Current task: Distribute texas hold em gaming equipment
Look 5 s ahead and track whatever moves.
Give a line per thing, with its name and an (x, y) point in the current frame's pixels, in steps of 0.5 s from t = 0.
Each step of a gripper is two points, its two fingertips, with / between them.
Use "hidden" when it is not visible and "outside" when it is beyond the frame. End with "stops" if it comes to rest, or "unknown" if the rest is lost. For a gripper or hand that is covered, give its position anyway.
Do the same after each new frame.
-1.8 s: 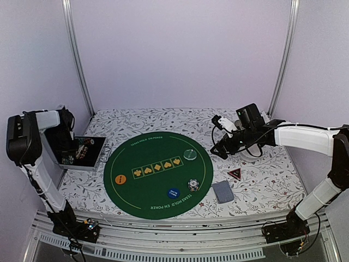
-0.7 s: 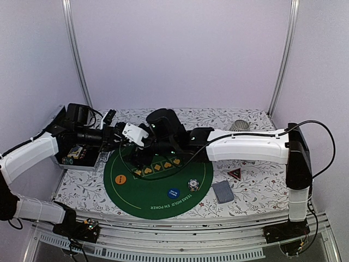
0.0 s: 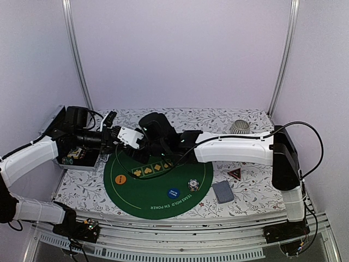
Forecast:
dark blue and white poker chips: (115, 134) (113, 136) hidden hidden hidden hidden (138, 187) stops
robot's left gripper: (129, 145)/(131, 143) (130, 147)/(131, 144) (133, 160)/(134, 158) (135, 184)/(137, 181) (132, 185)/(137, 182) (126, 180)/(134, 176) (122, 173)/(131, 170) (122, 179)/(133, 177) (141, 175)/(152, 183) (148, 183)/(154, 198) (146, 185)/(150, 196)
robot's right gripper: (124, 151)/(130, 138) (125, 151)/(128, 140) (130, 163)/(133, 153) (133, 187)/(137, 178) (140, 194)/(144, 186) (140, 194)/(144, 186) (139, 196)/(145, 183) (139, 189)/(147, 172) (160, 176)/(171, 163) (186, 158)/(199, 147) (188, 161)/(201, 150)

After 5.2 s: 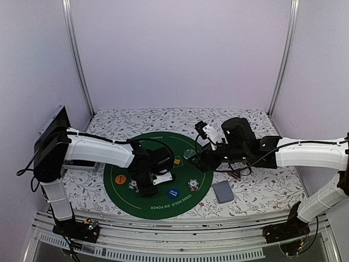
robot's left gripper: (147, 186)/(150, 195) (149, 186)/(152, 194) (134, 175)/(140, 180) (135, 184)/(142, 188) (136, 186)/(144, 191) (134, 186)/(145, 193) (138, 186)/(147, 193) (138, 187)/(147, 194) (138, 189)/(145, 195) (129, 183)/(136, 188) (127, 181)/(135, 186)
robot's right gripper: (188, 161)/(201, 150) (190, 159)/(203, 148) (190, 159)/(203, 148) (191, 161)/(204, 150) (192, 161)/(205, 151) (193, 161)/(206, 150) (193, 161)/(206, 150) (193, 161)/(207, 150) (193, 161)/(207, 149) (196, 159)/(210, 147) (199, 159)/(212, 147)

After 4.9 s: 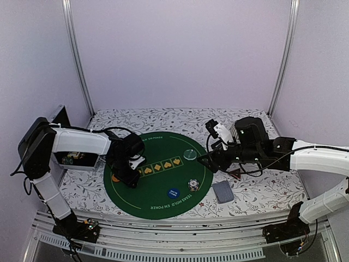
orange big blind button: (117, 177) (117, 177) (117, 177) (117, 177) (117, 177) (117, 177) (117, 177) (117, 177) (116, 177) (112, 177) (109, 176)
dark blue and white poker chips: hidden (130, 183) (130, 183) (130, 183) (129, 187) (129, 190) stops
robot's left gripper: (127, 181)/(134, 187) (128, 178)/(137, 185) (130, 167)/(137, 171) (130, 175)/(135, 177) (129, 179)/(133, 181) (128, 184)/(133, 187) (127, 185)/(134, 188) (120, 168)/(127, 170) (117, 174)/(123, 177) (116, 173)/(121, 176) (110, 171)/(114, 174)
robot's right gripper: (198, 159)/(211, 147) (200, 156)/(214, 144) (201, 157)/(215, 145) (201, 158)/(215, 145) (205, 153)/(219, 141) (207, 153)/(221, 140) (206, 154)/(220, 141) (205, 155)/(219, 142) (204, 156)/(218, 142) (209, 155)/(223, 139) (209, 154)/(224, 139)

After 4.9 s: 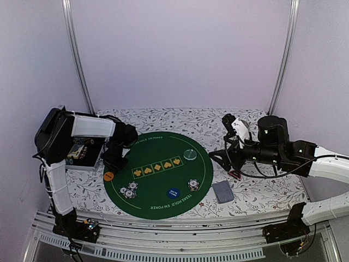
robot's left gripper: (110, 171)/(114, 174) (117, 147)/(123, 149) (84, 125)/(96, 124) (85, 135)/(94, 134) (85, 138)/(93, 137) (86, 139)/(93, 138) (85, 140)/(94, 140) (84, 140)/(93, 140) (88, 140)/(95, 141) (88, 140)/(96, 141) (85, 139)/(94, 140)
robot's right gripper: (209, 154)/(224, 139) (210, 146)/(225, 132) (227, 129)/(245, 116) (225, 136)/(241, 121) stops

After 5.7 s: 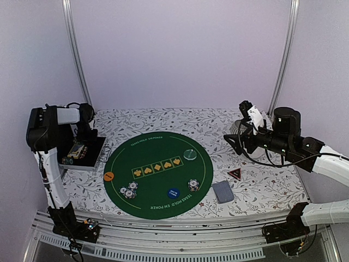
red and black poker chip stack: (89, 141) hidden (124, 115) (154, 122) hidden hidden hidden hidden hidden hidden (152, 147)
robot's left gripper: (87, 143)/(93, 144) (86, 132)/(92, 131) (133, 119)/(138, 118) (156, 129)/(160, 126) (158, 131)/(161, 128) (158, 132)/(161, 129) (158, 133)/(162, 131) (159, 135)/(162, 132) (159, 137)/(162, 134) (156, 139)/(161, 134) (119, 126)/(130, 119)
robot's right gripper: (224, 137)/(240, 122) (222, 133)/(239, 118) (202, 125)/(218, 111) (153, 139)/(166, 120) (152, 133)/(159, 121) (153, 138)/(160, 123) (154, 137)/(159, 124) (154, 136)/(158, 127) (155, 139)/(158, 129) (155, 142)/(159, 133) (148, 157)/(150, 147)

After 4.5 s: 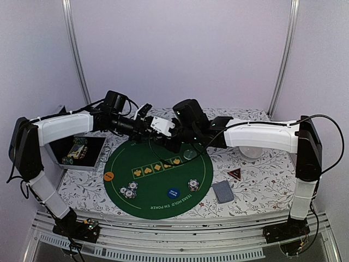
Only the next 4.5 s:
red and black poker chip stack: hidden (152, 147) (135, 183) (135, 197) (135, 201) stops
single red and black poker chip: hidden (141, 162) hidden (159, 153) hidden hidden hidden (159, 153) stops
robot's left gripper: (156, 139)/(161, 134) (119, 126)/(130, 119) (104, 125)/(118, 122) (104, 125)/(118, 122) (104, 125)/(118, 122) (104, 126)/(118, 123) (117, 125)/(132, 125) (150, 147)/(163, 153) (151, 150)/(161, 156) (153, 151)/(159, 154)
robot's right gripper: (155, 142)/(159, 133) (148, 157)/(150, 147) (135, 192)/(136, 182) (136, 208)/(137, 199) (134, 208)/(135, 199) (134, 209)/(135, 194) (130, 190)/(134, 165) (179, 149)/(193, 131) (180, 152)/(194, 134) (179, 153)/(194, 135)

